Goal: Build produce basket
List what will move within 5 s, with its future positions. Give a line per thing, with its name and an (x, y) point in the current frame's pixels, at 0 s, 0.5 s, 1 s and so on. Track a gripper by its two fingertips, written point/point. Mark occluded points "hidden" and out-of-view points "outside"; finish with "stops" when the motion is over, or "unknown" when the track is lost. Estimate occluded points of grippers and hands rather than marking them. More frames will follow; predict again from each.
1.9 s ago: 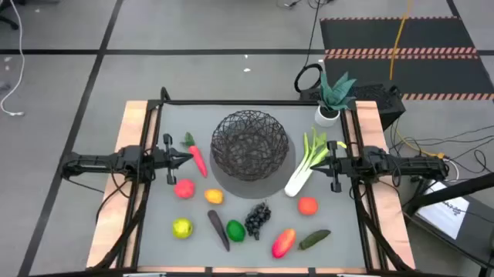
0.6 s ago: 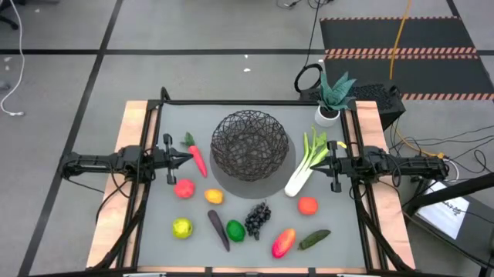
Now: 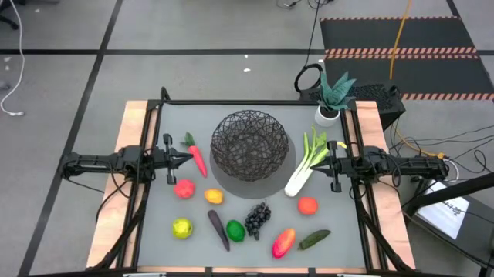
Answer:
robot's left gripper: (193, 156)/(194, 157) (193, 156)/(194, 157) (193, 156)/(194, 157) (193, 156)/(194, 157) (193, 156)/(194, 157) (193, 156)/(194, 157) (193, 156)/(193, 157) (192, 154)/(193, 155) (185, 146)/(185, 147) (203, 145)/(204, 146) (229, 150)/(229, 151)
robot's right gripper: (309, 170)/(309, 170) (309, 170)/(309, 170) (309, 170)/(309, 170) (310, 169)/(310, 169) (315, 162)/(315, 162) (314, 150)/(314, 150) (311, 147)/(311, 147) (310, 149)/(310, 149) (304, 154)/(304, 154) (302, 158)/(302, 157) (306, 154)/(306, 154)

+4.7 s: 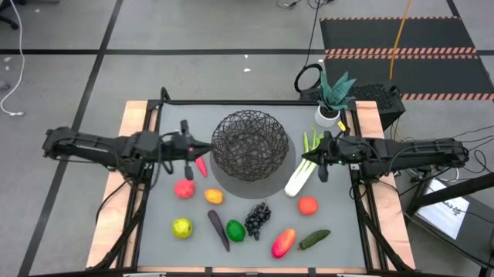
green and white celery: (306, 164) (306, 164) (306, 164) (306, 164) (306, 164) (303, 165) (302, 165) (302, 165) (303, 164) (309, 158) (313, 146)
robot's left gripper: (216, 146)/(217, 147) (233, 151)/(233, 152) stops
robot's right gripper: (302, 156)/(302, 156) (311, 148)/(312, 147) (310, 150)/(310, 150) (310, 152)/(315, 151) (310, 149)/(318, 147) (304, 147)/(307, 146) (304, 150)/(305, 149) (300, 152)/(308, 148) (299, 153)/(304, 150) (301, 145)/(301, 145) (313, 133)/(314, 132)

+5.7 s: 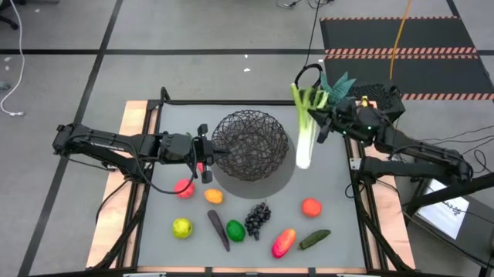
green and white celery: (307, 123) (282, 117) (256, 111) (250, 108) (249, 106) (249, 105) (247, 108) (244, 110) stops
robot's left gripper: (231, 152)/(231, 153) (231, 151)/(231, 152) (231, 151)/(231, 152) (229, 153)/(229, 154) (229, 153)/(229, 154) (229, 153)/(229, 154) (229, 153)/(229, 154) (229, 153)/(229, 154) (227, 154)/(227, 155) (226, 166)/(227, 167) (232, 211)/(232, 214)
robot's right gripper: (308, 108)/(308, 108) (281, 97)/(282, 97) (253, 99)/(254, 98) (244, 102)/(245, 101) (246, 100)/(246, 99) (248, 97)/(248, 97) (251, 97)/(253, 95) (249, 102)/(255, 96) (274, 132)/(277, 124) (296, 156)/(296, 147) (298, 163)/(298, 154)

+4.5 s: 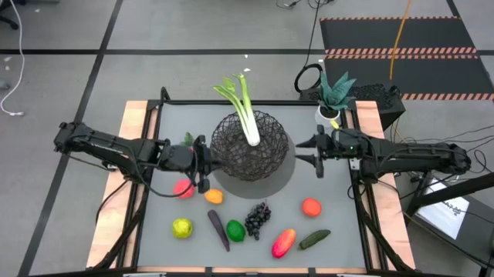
robot's left gripper: (226, 166)/(227, 167) (232, 211)/(232, 214) (248, 223)/(248, 235) (218, 202)/(220, 214) (194, 158)/(194, 169) (191, 152)/(190, 162) (188, 154)/(197, 158) (186, 153)/(196, 153) (187, 153)/(197, 151) (185, 156)/(195, 154) (188, 154)/(194, 154)
robot's right gripper: (296, 156)/(296, 147) (298, 163)/(298, 154) (301, 172)/(300, 164) (302, 175)/(300, 166) (303, 174)/(302, 165) (298, 168)/(298, 159) stops

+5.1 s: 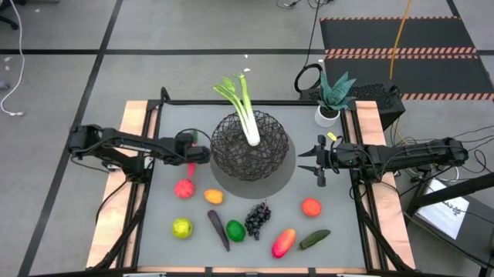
red carrot with leaves: (192, 154) (198, 127) (222, 112) (231, 116) (235, 120) stops
robot's left gripper: (190, 152)/(196, 152) (199, 126)/(204, 128) (223, 112)/(229, 115) (233, 114)/(239, 115) (234, 118)/(240, 118) (233, 116)/(239, 116) (232, 115)/(242, 116) (226, 105)/(237, 108) (215, 122)/(224, 128) (216, 132)/(221, 137) (224, 149)/(228, 155)
robot's right gripper: (298, 165)/(298, 156) (298, 165)/(298, 156) (298, 165)/(298, 156) (298, 165)/(298, 156) (298, 165)/(298, 156) (298, 165)/(299, 156) (298, 165)/(299, 156) (298, 165)/(299, 156) (299, 173)/(298, 165) (302, 206)/(299, 197) (296, 239)/(290, 227)

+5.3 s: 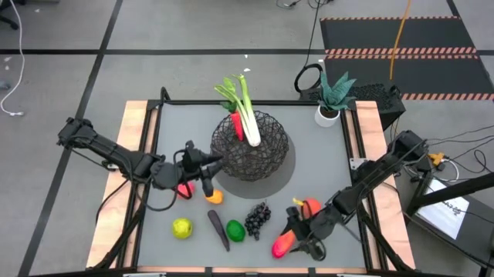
red-orange mango: (283, 243) (283, 243) (285, 239) (285, 232) (285, 212) (294, 197) (292, 185) (289, 184) (287, 185) (270, 179) (269, 179)
robot's left gripper: (225, 157)/(228, 163) (224, 157)/(227, 162) (225, 150)/(229, 156) (226, 146)/(230, 152) (238, 155)/(242, 166) (252, 163)/(256, 181) (275, 177)/(279, 195) (284, 174)/(291, 195) (287, 177)/(291, 193) (268, 173)/(272, 189) (267, 172)/(271, 188)
robot's right gripper: (289, 253)/(281, 237) (284, 259)/(275, 244) (283, 249)/(277, 237) (282, 247)/(275, 234) (279, 224)/(275, 208) (293, 208)/(290, 190) (291, 190)/(289, 173) (286, 191)/(284, 174) (284, 189)/(283, 172) (279, 192)/(278, 172) (272, 188)/(273, 169)

